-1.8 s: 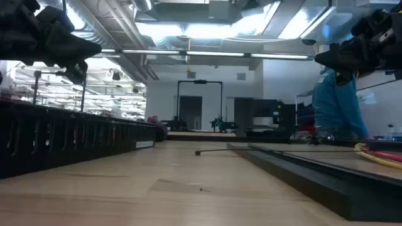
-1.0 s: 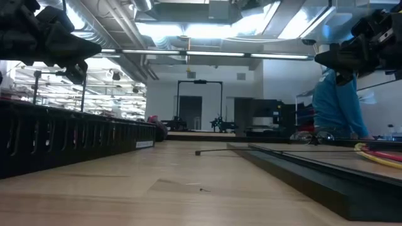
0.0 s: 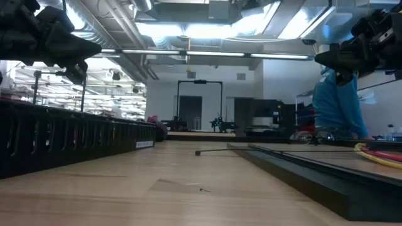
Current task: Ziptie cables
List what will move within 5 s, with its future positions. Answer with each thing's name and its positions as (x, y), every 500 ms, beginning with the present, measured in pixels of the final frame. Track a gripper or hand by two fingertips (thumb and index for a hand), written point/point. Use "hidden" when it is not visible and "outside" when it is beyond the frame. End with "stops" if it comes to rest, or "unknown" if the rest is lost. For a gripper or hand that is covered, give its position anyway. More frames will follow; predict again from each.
robot's left gripper: (100, 52)/(100, 52) (100, 52)/(100, 52) (100, 52)/(100, 51) (100, 52)/(100, 51) (100, 52)/(100, 52) (106, 18)/(106, 17) outside outside (189, 11)/(189, 11) (179, 37)/(179, 37) (179, 38)/(179, 38)
robot's right gripper: (315, 60)/(314, 60) (315, 60)/(314, 60) (315, 60)/(314, 60) (315, 60)/(314, 61) (315, 60)/(314, 60) (315, 60)/(314, 61) (317, 26)/(316, 28) (318, 19)/(317, 20) (318, 70)/(310, 81) (316, 120)/(305, 123) (303, 165)/(296, 162)

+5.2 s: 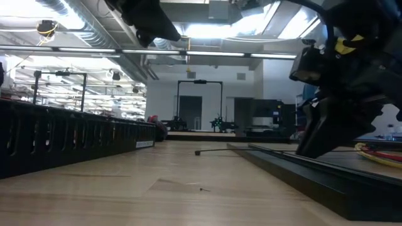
black zip tie: (276, 151) (280, 121) (254, 30) (257, 16) (254, 15) (250, 21) (238, 25) (212, 35) (180, 50) (153, 148) (153, 148)
hand on the right: outside outside (345, 105)/(350, 105) (355, 110)/(359, 111) (365, 108)/(368, 111) (391, 122)/(393, 125) (400, 124)/(401, 127) outside outside outside (396, 127)/(399, 130)
robot's left gripper: (178, 37)/(178, 37) outside outside outside (216, 9)/outside (212, 16)/(216, 7) (215, 12)/(215, 12) outside outside outside (190, 54)/(188, 48)
robot's right gripper: (303, 167)/(300, 166) (298, 123)/(298, 123) (263, 33)/(263, 33) (250, 12)/(250, 12) (246, 18)/(246, 18) (244, 23)/(244, 23) (239, 20)/(239, 20) outside (265, 0)/(261, 3) (245, 21)/(243, 24) (268, 25)/(264, 32)

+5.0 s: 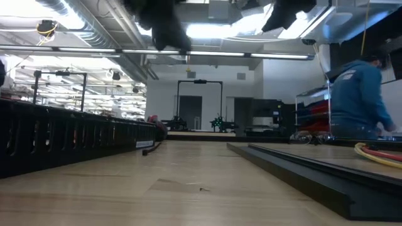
black zip tie: (153, 148) (153, 148) (153, 148) (153, 149) (148, 150) (155, 127) (178, 72) (195, 33) (198, 12) hidden (182, 1)
black slotted cable organizer: (72, 136) (72, 136) (64, 135) (58, 135) stops
robot's left gripper: (190, 54)/(188, 48) (174, 123)/(163, 125) (143, 143)/(129, 144) (162, 149)/(146, 152) (145, 162)/(143, 162) (172, 130)/(172, 130) (229, 17)/(229, 17) outside outside outside outside
robot's right gripper: (268, 25)/(264, 32) (281, 31)/(277, 39) (286, 26)/(280, 34) (286, 27)/(281, 34) (286, 27)/(280, 34) (284, 26)/(279, 33) (284, 5)/(281, 12) (270, 7)/(268, 10) outside outside outside

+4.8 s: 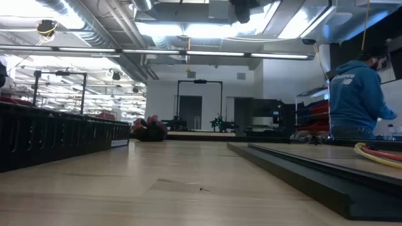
hand on the right: outside (400, 115)/(401, 117) (400, 111)/(401, 113) outside outside (400, 94)/(401, 95) (400, 95)/(401, 95) (396, 94)/(399, 93) (386, 87)/(388, 86) (389, 88)/(391, 87) (400, 92)/(401, 92)

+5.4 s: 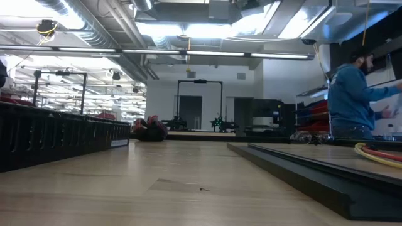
hand on the right: (400, 85)/(401, 83) outside outside outside outside outside (397, 120)/(400, 122) (399, 110)/(401, 113) outside outside outside
hand on the left: (389, 105)/(396, 111) (396, 104)/(400, 106) (396, 101)/(399, 103) (396, 101)/(399, 102) (398, 101)/(401, 100) outside (393, 94)/(398, 92) outside outside outside outside
robot's left gripper: outside outside outside outside outside outside outside outside outside outside (220, 3)/(220, 3)
robot's right gripper: outside outside outside outside outside outside outside outside outside outside (270, 39)/(269, 49)

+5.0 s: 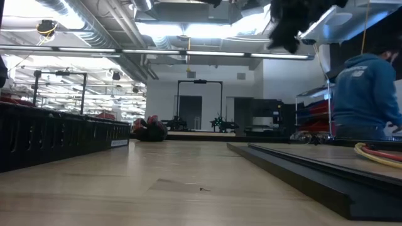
black zip tie: (217, 3) (217, 3) (217, 3) (217, 4) (217, 4) (219, 11) (247, 29) (257, 40) stops
multicolored cable bundle: (384, 155) (383, 155) (382, 156) (381, 156) (369, 156) (320, 122) (303, 122) stops
robot's left gripper: (220, 3)/(220, 3) (217, 7)/(217, 7) (217, 6)/(217, 6) (215, 9)/(215, 9) (215, 9)/(215, 9) (217, 17)/(217, 17) (244, 31)/(244, 31) (255, 42)/(255, 42) (252, 46)/(252, 46) (251, 47)/(251, 47) (248, 51)/(248, 51)
robot's right gripper: (270, 39)/(269, 49) (339, 80)/(341, 86) (351, 125)/(365, 130) (350, 152)/(366, 157) (331, 153)/(333, 153) (272, 69)/(272, 69) (262, 55)/(262, 55) (264, 59)/(264, 59) (265, 60)/(265, 60) (263, 57)/(263, 57) (260, 54)/(260, 54)

